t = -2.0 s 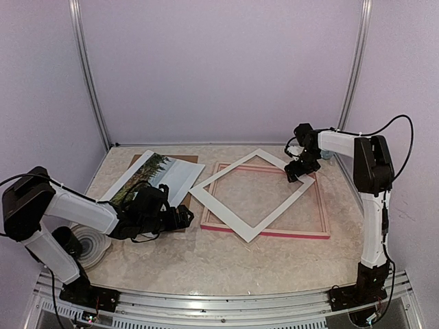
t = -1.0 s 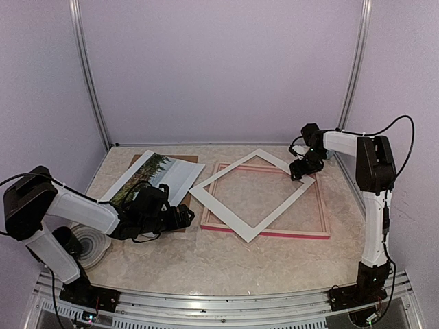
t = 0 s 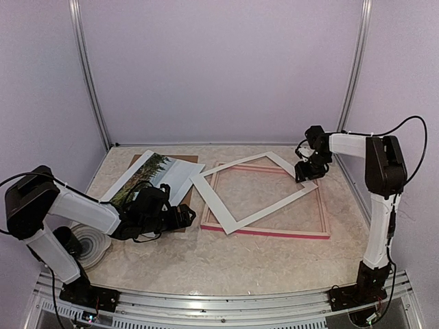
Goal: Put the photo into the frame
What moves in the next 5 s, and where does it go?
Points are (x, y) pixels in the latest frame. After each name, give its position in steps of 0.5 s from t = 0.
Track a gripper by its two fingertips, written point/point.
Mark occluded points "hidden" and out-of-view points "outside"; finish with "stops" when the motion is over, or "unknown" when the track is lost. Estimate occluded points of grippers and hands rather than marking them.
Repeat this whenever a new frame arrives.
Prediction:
white mat border: (252, 186) (262, 184) (266, 184) (272, 188) (268, 188) (268, 190) (268, 196) stops
robot's right gripper: (297, 181)/(309, 179) (308, 188)/(320, 187) (314, 191)/(328, 193) (317, 200)/(331, 204) (311, 203)/(324, 208) (313, 206)/(326, 211) (311, 212)/(325, 216) (310, 213)/(325, 217) (310, 205)/(326, 207) (309, 184)/(327, 185) (311, 204)/(330, 203)

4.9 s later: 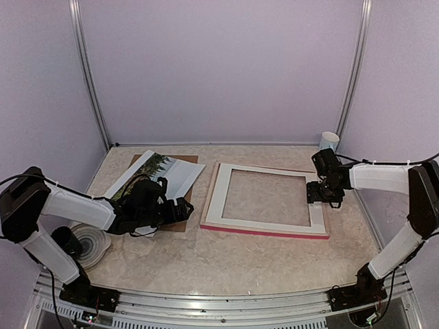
robot's left gripper: (171, 214)/(193, 208) (171, 214)/(193, 208) (172, 215)/(194, 209) (171, 214)/(193, 209) (169, 208)/(191, 202) (166, 206)/(188, 200) (157, 203)/(181, 198) (148, 206)/(174, 207) (151, 219)/(174, 225) (158, 220)/(175, 227) (155, 218)/(171, 225)
robot's right gripper: (310, 197)/(330, 196) (312, 211)/(332, 209) (315, 211)/(335, 209) (313, 206)/(333, 203) (314, 213)/(335, 211) (312, 211)/(332, 209) (314, 195)/(335, 196) (303, 189)/(322, 192) (299, 187)/(317, 190) stops

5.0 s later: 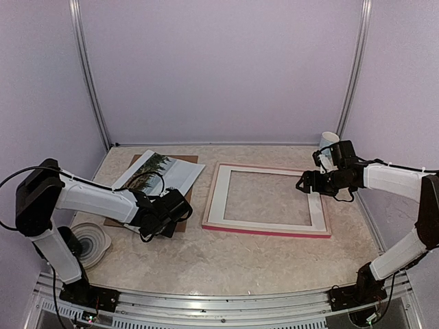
robot's left gripper: (153, 218)/(169, 224) (152, 220)/(164, 225) (154, 221)/(161, 223) (157, 222)/(158, 222) (158, 211)/(159, 212) (161, 179)/(164, 179) (146, 184)/(159, 182) (123, 197)/(143, 189) (116, 197)/(139, 185) stops
robot's right gripper: (297, 186)/(315, 189) (297, 186)/(315, 189) (297, 186)/(315, 189) (297, 186)/(315, 189) (295, 186)/(314, 189) (268, 187)/(285, 182) (220, 205)/(238, 198) (173, 207)/(191, 210) (167, 208)/(182, 215) (165, 207)/(177, 215) (172, 215)/(174, 216)

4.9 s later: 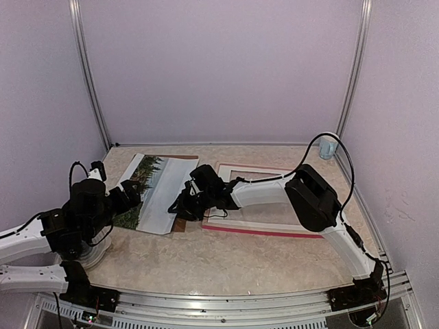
landscape photo with white back: (152, 191) (150, 191) (177, 129) (183, 132) (169, 157) (161, 177) (168, 205) (181, 211) (186, 214) stops
robot's left gripper: (116, 195)/(139, 183) (117, 194)/(140, 183) (118, 194)/(140, 183) (119, 194)/(142, 183) (113, 197)/(135, 185) (101, 197)/(119, 181) (91, 193)/(102, 177) (104, 198)/(122, 184) (117, 199)/(136, 187) (129, 210)/(153, 201) (138, 219)/(163, 213)
robot's right gripper: (170, 212)/(175, 216) (176, 211)/(176, 211) (188, 150)/(188, 150) (223, 143)/(224, 142) (223, 186)/(223, 185) (219, 187)/(220, 187) (221, 186)/(221, 186) (228, 204)/(228, 203) (224, 250)/(226, 229) (231, 197)/(244, 186) (237, 196)/(250, 197)

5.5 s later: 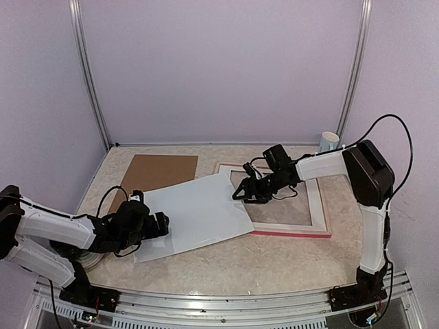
landscape photo with white back: (187, 215) (187, 215) (186, 215) (185, 216) (198, 210) (214, 202) (230, 198) (243, 197) (252, 196) (257, 196) (261, 196)
robot's right gripper: (234, 197)/(245, 201) (231, 196)/(240, 200) (231, 198)/(236, 200) (234, 200)/(235, 202) (240, 203)/(240, 203) (255, 193)/(255, 193) (279, 192)/(279, 192) (292, 197)/(292, 197) (299, 199)/(299, 199) (306, 200)/(306, 200) (309, 203)/(309, 203)

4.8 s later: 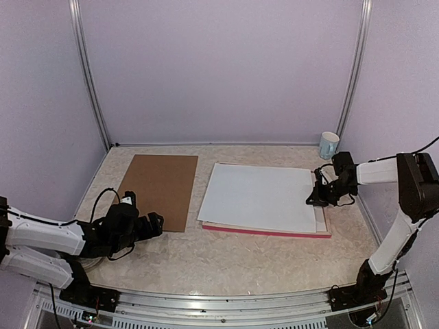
landscape photo with white back: (259, 196) (263, 196) (264, 196) (266, 197) (267, 197) stops
robot's left gripper: (139, 225)/(162, 218) (140, 225)/(163, 219) (140, 225)/(163, 219) (141, 224)/(164, 219) (142, 223)/(165, 218) (142, 224)/(165, 219) (142, 224)/(165, 218) (142, 219)/(165, 213) (120, 201)/(143, 190) (113, 203)/(134, 189) (106, 206)/(124, 190)
robot's right gripper: (308, 202)/(308, 202) (312, 203)/(312, 203) (312, 204)/(312, 204) (313, 204)/(314, 204) (313, 202)/(314, 202) (310, 202)/(315, 202) (312, 202)/(320, 201) (308, 195)/(330, 191) (311, 188)/(334, 188) (306, 189)/(327, 193) (246, 179)/(268, 180)

